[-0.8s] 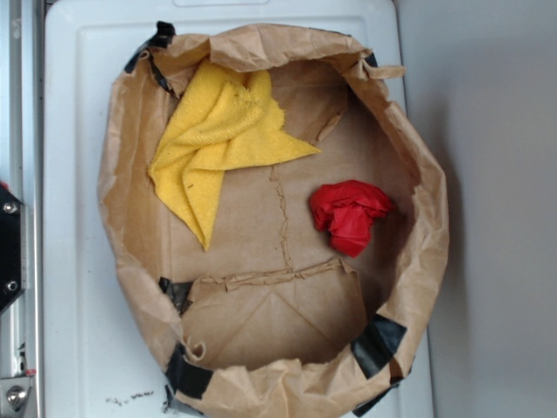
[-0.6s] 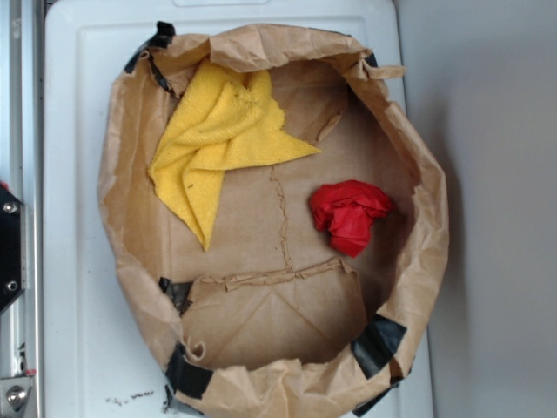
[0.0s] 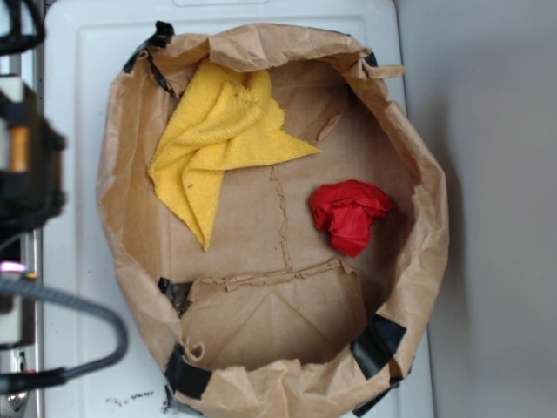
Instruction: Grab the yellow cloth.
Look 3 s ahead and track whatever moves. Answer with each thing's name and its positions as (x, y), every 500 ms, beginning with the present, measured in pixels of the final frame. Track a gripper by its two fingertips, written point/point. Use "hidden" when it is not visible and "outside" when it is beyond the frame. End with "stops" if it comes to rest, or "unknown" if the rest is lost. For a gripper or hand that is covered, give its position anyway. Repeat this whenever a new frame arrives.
black robot gripper: (17, 283)/(17, 126) (29, 285)/(29, 130) (153, 233)/(162, 93) (243, 191)/(263, 76) (235, 180)/(263, 88) (235, 164)/(258, 106) (251, 141)/(258, 125)

